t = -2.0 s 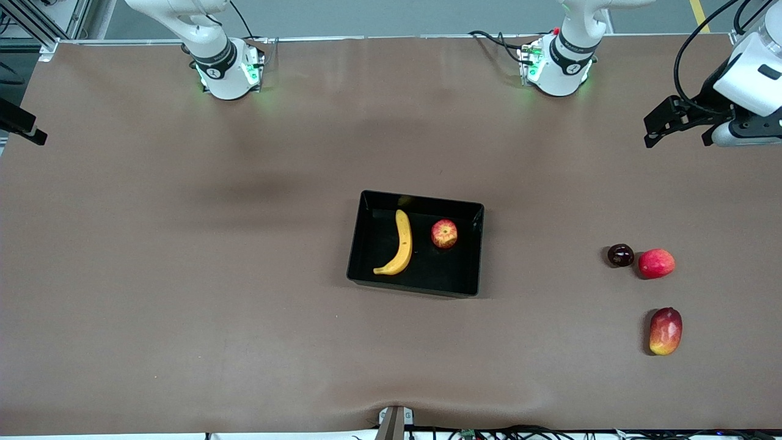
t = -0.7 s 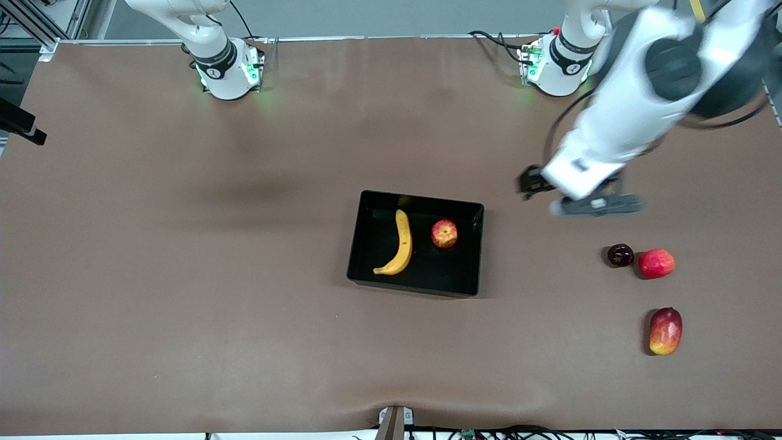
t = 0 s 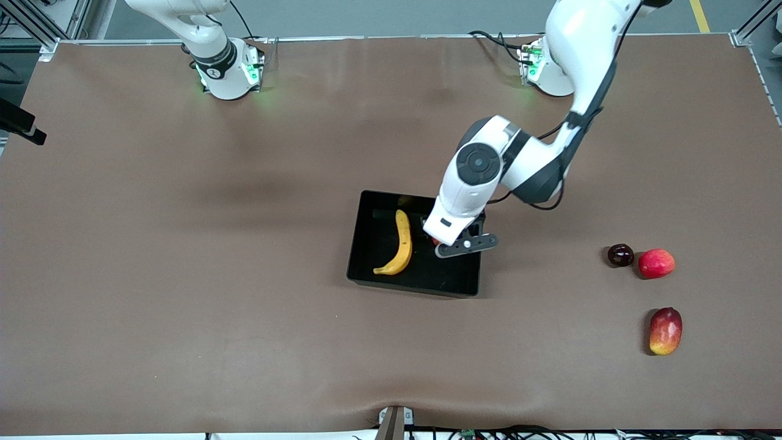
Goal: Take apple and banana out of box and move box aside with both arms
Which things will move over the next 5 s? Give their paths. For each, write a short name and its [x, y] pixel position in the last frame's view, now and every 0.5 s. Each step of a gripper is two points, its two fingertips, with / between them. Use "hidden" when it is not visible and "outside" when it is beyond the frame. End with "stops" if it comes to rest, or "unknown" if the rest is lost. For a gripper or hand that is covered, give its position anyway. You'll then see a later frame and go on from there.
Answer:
red-yellow apple: [445, 233] hidden hidden [529, 249] [568, 259] [584, 270] stops
robot's left gripper: [428, 235]/[462, 228] [429, 233]/[459, 227] [432, 235]/[455, 231] [477, 240]/[505, 235] [571, 251]/[599, 248] [574, 266]/[598, 263] [569, 270]/[595, 268] [562, 270]/[600, 269] [495, 247]/[535, 247] [410, 225]/[447, 223] [381, 232]/[415, 230]

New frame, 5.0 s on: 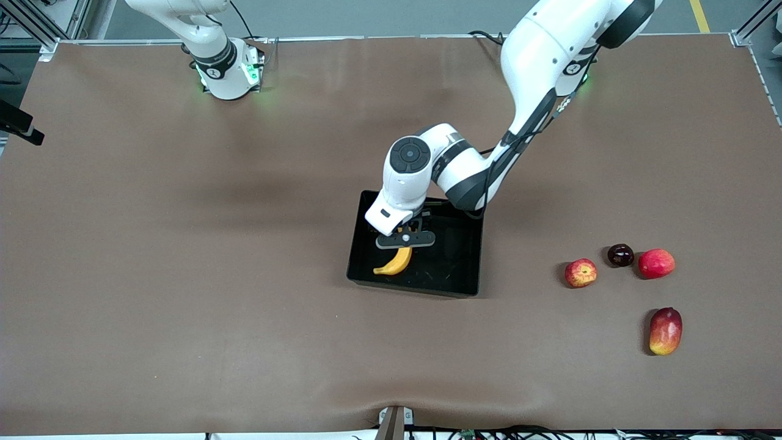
yellow banana: [401, 246] [400, 246] [397, 246] [392, 249] [392, 257] [456, 275] [538, 296] [592, 315] [604, 322] [612, 318] [615, 314]
black box: [415, 243] [415, 243] [415, 243] [415, 244] [415, 246] [415, 246] [415, 246] [415, 246] [415, 246] [412, 246] [400, 249]
robot's left gripper: [381, 232]/[415, 230] [380, 243]/[412, 243] [383, 246]/[408, 248] [388, 252]/[399, 253] [387, 257]/[400, 257] [450, 272]/[465, 270] [542, 299]/[558, 298] [592, 322]/[608, 324] [604, 331]/[619, 335] [615, 321]/[628, 324] [612, 318]/[627, 322]
robot's right gripper: outside/[41, 141] outside/[43, 145] [3, 165]/[53, 167] [20, 186]/[67, 189] [62, 209]/[104, 210] [127, 218]/[163, 218] [253, 223]/[290, 228] [307, 231]/[341, 235] [334, 240]/[362, 242] [350, 243]/[353, 244] [341, 245]/[343, 245]

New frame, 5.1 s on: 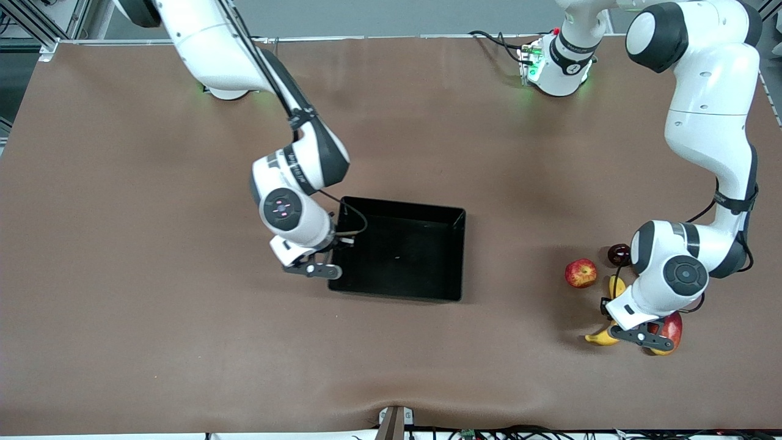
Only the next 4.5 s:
black box: [398, 249] [331, 256] [243, 249] [189, 244] [179, 242] stops
robot's left gripper: [611, 317]/[629, 322] [627, 316]/[670, 322] [662, 284]/[712, 287] [689, 246]/[742, 245] [694, 197]/[749, 195] [668, 157]/[719, 156] [664, 150]/[716, 147] [662, 161]/[714, 159] [663, 163]/[716, 162] [674, 146]/[730, 145]
robot's right gripper: [337, 246]/[338, 246] [266, 254]/[268, 254] [171, 245]/[173, 246] [114, 245]/[116, 245] [117, 244]/[119, 243] [104, 241]/[122, 240] [45, 282]/[83, 276] [26, 299]/[74, 284] [27, 224]/[77, 212] [3, 160]/[57, 154]

